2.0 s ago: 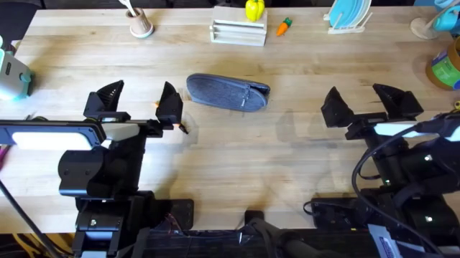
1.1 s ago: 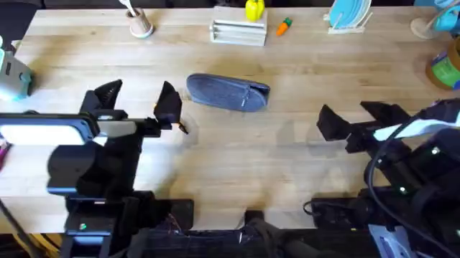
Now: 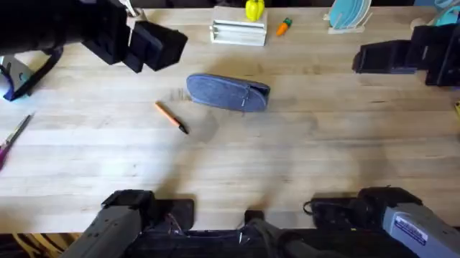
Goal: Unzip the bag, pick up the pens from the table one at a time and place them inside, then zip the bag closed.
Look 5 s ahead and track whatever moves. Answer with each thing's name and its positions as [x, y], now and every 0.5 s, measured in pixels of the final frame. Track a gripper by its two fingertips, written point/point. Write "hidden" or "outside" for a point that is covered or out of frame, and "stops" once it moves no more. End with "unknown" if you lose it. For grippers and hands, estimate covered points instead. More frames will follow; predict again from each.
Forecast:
robot's left gripper: outside/[179, 28] [163, 15]/[189, 58] [191, 45]/[198, 81] [201, 65]/[203, 94] [204, 68]/[206, 95] [204, 81]/[204, 82] stops
robot's right gripper: [358, 62]/[402, 64] [357, 63]/[401, 65] [357, 63]/[401, 65] [357, 62]/[401, 64] [357, 61]/[402, 63] [354, 65]/[396, 70] [299, 75]/[330, 83] [243, 84]/[277, 86] [223, 93]/[255, 94] [228, 88]/[253, 92] [243, 92]/[246, 93]

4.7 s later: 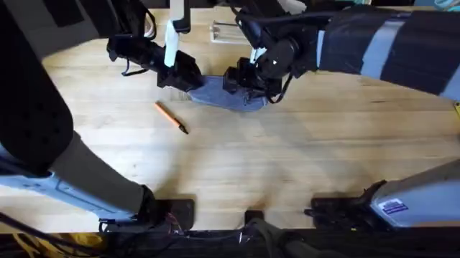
blue-grey zippered pencil bag: [229, 93] [228, 93] [227, 93] [224, 90] [222, 87] [221, 86] stops
robot's right gripper: [235, 90]/[252, 93] [244, 93]/[245, 93] [245, 79]/[245, 79] [229, 64]/[229, 64] [218, 71]/[219, 71] [203, 68]/[203, 68] [197, 73]/[197, 73] [207, 65]/[207, 65] [197, 74]/[197, 74] [185, 76]/[185, 76] [182, 63]/[210, 66]

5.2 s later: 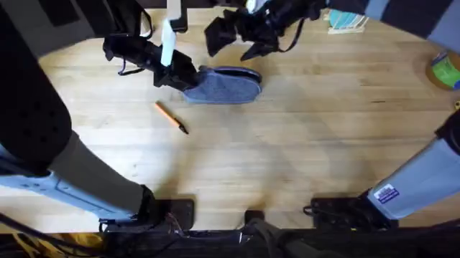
robot's left gripper: [201, 81]/[201, 81] [203, 71]/[205, 90] [199, 69]/[202, 95] [161, 47]/[172, 80] [147, 52]/[160, 84] [147, 52]/[160, 84] [147, 52]/[160, 84] [147, 52]/[160, 84] [123, 51]/[143, 86] [115, 61]/[139, 96] [91, 60]/[126, 60]
robot's right gripper: [211, 52]/[240, 56] [236, 32]/[266, 23] [249, 39]/[249, 39] [231, 74]/[231, 74] [227, 70]/[227, 70] [225, 79]/[225, 79] [221, 95]/[220, 67] [221, 95]/[220, 67] [220, 77]/[226, 42] [217, 60]/[237, 29] [241, 21]/outside

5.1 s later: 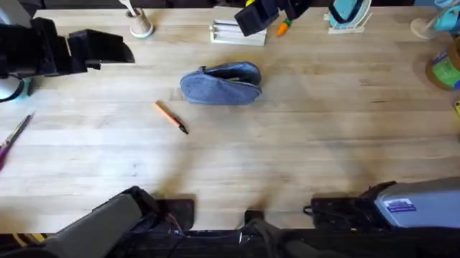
orange pen with black cap: [172, 118] [172, 118] [172, 118] [172, 118] [168, 121] [166, 107] [180, 65] [224, 59] [256, 57] [240, 73] [233, 83]
robot's left gripper: [99, 62]/[130, 55] [116, 82]/[148, 61] [154, 120]/[181, 100] [139, 129]/[164, 106] [156, 123]/[160, 118] [162, 122]/[162, 122] [179, 41]/[179, 41] [228, 34]/[228, 34] [264, 55]/[264, 55] [244, 76]/[244, 76] [235, 74]/[236, 77]
robot's right gripper: [242, 21]/outside [261, 1]/outside outside outside outside outside outside [313, 30]/[355, 11] [320, 50]/[361, 31] [317, 36]/[360, 17] [317, 33]/[360, 15]

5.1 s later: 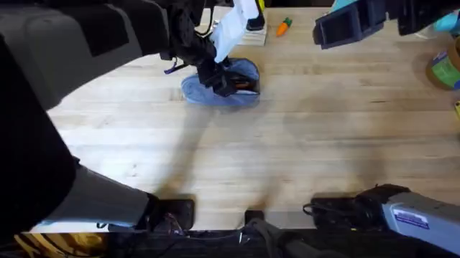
robot's left gripper: [232, 67]/[237, 85] [231, 61]/[239, 90] [209, 29]/[224, 65] [188, 39]/[205, 70] [182, 60]/[193, 87] [179, 62]/[188, 88] [168, 63]/[179, 88] [169, 65]/[179, 89] [169, 65]/[179, 89] [169, 65]/[179, 89] [181, 70]/[189, 93]
robot's right gripper: [317, 33]/[360, 15] [317, 32]/[359, 14] [317, 32]/[360, 14] [298, 26]/[337, 16] [245, 16]/[278, 7] [200, 37]/[231, 35] [189, 61]/[217, 62] [180, 73]/[202, 73] [191, 73]/[193, 73] [192, 70]/[192, 70] [190, 62]/[190, 62]

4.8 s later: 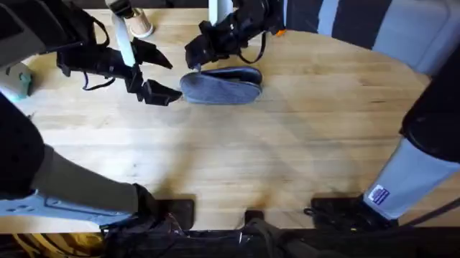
robot's left gripper: [173, 66]/[183, 90] [191, 71]/[198, 93] [199, 78]/[200, 80] [199, 80]/[199, 80] [200, 80]/[200, 80] [200, 80]/[200, 80] [200, 80]/[200, 80] [200, 80]/[200, 80] [200, 80]/[200, 80] [197, 68]/[203, 91] [173, 55]/[183, 85]
robot's right gripper: [190, 62]/[190, 62] [190, 62]/[190, 62] [190, 62]/[190, 62] [207, 63]/[207, 63] [251, 54]/[251, 54] [281, 50]/[281, 50] [284, 68]/[284, 68] [279, 58]/[287, 59] [278, 18]/[304, 18] [277, 20]/[303, 17] [301, 3]/outside

